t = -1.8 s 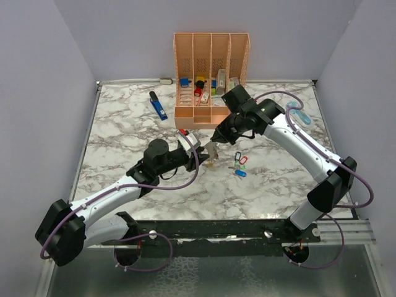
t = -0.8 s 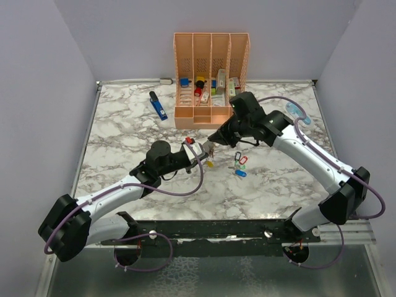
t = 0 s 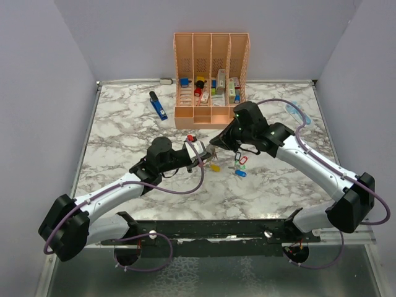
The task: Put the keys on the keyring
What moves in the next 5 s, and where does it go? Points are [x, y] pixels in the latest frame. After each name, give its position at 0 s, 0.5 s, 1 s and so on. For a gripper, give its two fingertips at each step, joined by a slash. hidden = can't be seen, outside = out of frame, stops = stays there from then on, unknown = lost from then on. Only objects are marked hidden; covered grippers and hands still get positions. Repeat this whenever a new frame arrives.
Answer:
key with yellow tag: [215, 166] [213, 164] [213, 164] [218, 162] [206, 166] [209, 162] [216, 160] [211, 163] [206, 166] stops
robot's left gripper: [211, 155]/[212, 155] [207, 151]/[208, 153] [207, 148]/[209, 153] [211, 147]/[213, 154] [208, 150]/[210, 155] stops

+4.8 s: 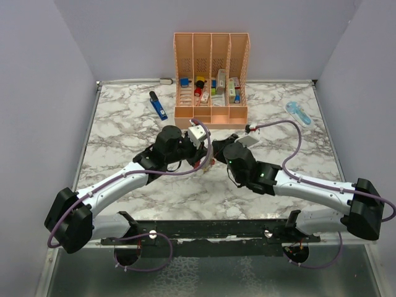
metal keyring holder with red grip: [204, 158] [205, 156] [205, 154] [198, 159] [193, 156] [194, 147] [195, 154] [195, 156] [195, 155] [196, 157] [197, 158]
key with yellow tag: [207, 167] [211, 161] [213, 158] [210, 170] [204, 172] [206, 163] [207, 168] stops
robot's left gripper: [209, 151]/[209, 152] [210, 149]/[210, 150] [207, 150]/[207, 151] [203, 161]/[203, 162] [197, 163]/[197, 163] [197, 155]/[198, 156] [199, 159]/[199, 160] stops
robot's right gripper: [215, 141]/[216, 142] [216, 138]/[217, 138] [232, 138]/[238, 139] [221, 165]/[226, 163] [214, 176]/[218, 174] [212, 177]/[215, 175] [209, 166]/[212, 164] [207, 166]/[210, 164] [206, 165]/[208, 164] [207, 165]/[208, 164] [210, 167]/[211, 166]

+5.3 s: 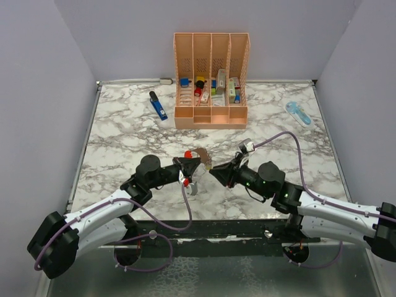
metal keyring holder with red grip: [198, 159] [199, 158] [199, 158] [199, 159] [202, 161] [207, 170] [207, 171] [207, 172] [207, 173] stops
key with yellow tag: [209, 168] [209, 167] [209, 165] [209, 166] [212, 170] [213, 176] [214, 177] [214, 179] [213, 182] stops
robot's left gripper: [202, 160]/[202, 161] [202, 160]/[202, 160] [202, 160]/[202, 161] [202, 160]/[202, 161] [204, 164]/[205, 165] [207, 172]/[207, 173] [208, 175]/[208, 176] [209, 175]/[209, 176] [211, 172]/[211, 179] [214, 172]/[213, 179] [214, 175]/[213, 179]
robot's right gripper: [210, 170]/[213, 167] [208, 171]/[212, 168] [207, 165]/[210, 163] [207, 168]/[216, 161] [219, 173]/[233, 159] [211, 177]/[227, 159] [208, 174]/[219, 157] [209, 172]/[213, 166] [209, 173]/[211, 168] [206, 172]/[208, 169] [206, 174]/[208, 170]

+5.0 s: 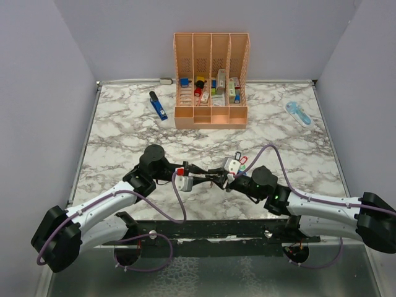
metal keyring holder with red grip: [209, 175] [210, 175] [210, 175] [209, 175] [207, 173] [204, 172] [202, 170] [201, 170] [201, 169] [203, 169] [206, 170]
key with yellow tag: [212, 183] [213, 184] [213, 184] [212, 185] [211, 182] [209, 179] [208, 177] [208, 176] [209, 175] [210, 174] [210, 179]
robot's left gripper: [214, 175]/[213, 179] [214, 175]/[213, 178] [215, 172]/[214, 179] [215, 173]/[214, 179] [214, 169]/[213, 175] [211, 165]/[210, 171] [209, 161]/[208, 166] [210, 161]/[209, 166] [209, 159]/[209, 165] [209, 158]/[208, 163] [214, 160]/[214, 165]
robot's right gripper: [206, 174]/[208, 170] [206, 174]/[208, 171] [207, 174]/[209, 171] [208, 175]/[209, 172] [209, 175]/[210, 171] [215, 175]/[219, 168] [207, 171]/[210, 167] [206, 166]/[208, 163] [206, 162]/[208, 160] [205, 159]/[206, 158] [212, 162]/[213, 161]

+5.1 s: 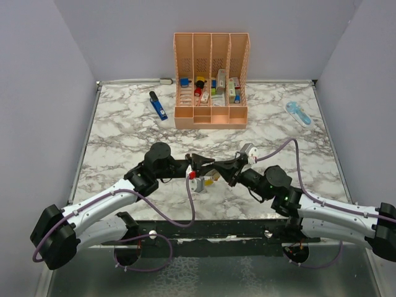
metal keyring holder with red grip: [208, 171] [209, 171] [210, 165] [213, 169] [212, 173] [211, 179] [211, 181] [210, 183] [209, 184] [209, 185] [207, 181]
key with yellow tag: [209, 181] [210, 182] [217, 176] [221, 181] [219, 185] [214, 192] [213, 196] [213, 199] [213, 202] [214, 201] [215, 193]
robot's left gripper: [215, 160]/[214, 165] [216, 163]/[215, 168] [213, 162]/[212, 167] [211, 162]/[211, 168] [213, 162]/[212, 170] [211, 167]/[209, 176] [211, 170]/[207, 181] [215, 164]/[211, 178] [215, 173]/[211, 185] [214, 177]/[212, 183] [214, 178]/[213, 180]
robot's right gripper: [213, 162]/[214, 161] [213, 167]/[214, 166] [214, 171]/[215, 170] [213, 173]/[213, 172] [211, 173]/[211, 172] [211, 175]/[211, 174] [212, 175]/[212, 174] [210, 177]/[210, 176] stops

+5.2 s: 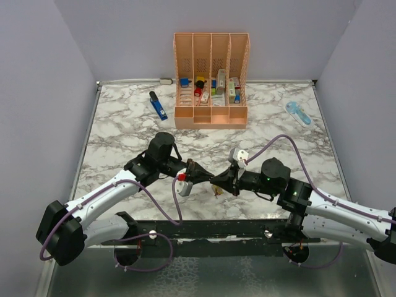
robot's left gripper: [214, 178]/[214, 179] [214, 178]/[214, 179] [215, 170]/[215, 172] [216, 162]/[216, 163] [218, 169]/[218, 170] [219, 168]/[219, 169] [221, 166]/[220, 167] [221, 165]/[221, 166] [220, 167]/[220, 169] stops
robot's right gripper: [210, 179]/[211, 178] [212, 174]/[212, 173] [218, 163]/[228, 155] [224, 168]/[237, 157] [218, 180]/[232, 162] [216, 175]/[222, 167] [210, 172]/[213, 168] [209, 170]/[210, 168] [209, 172]/[210, 170] [209, 174]/[210, 172] [212, 170]/[217, 164]

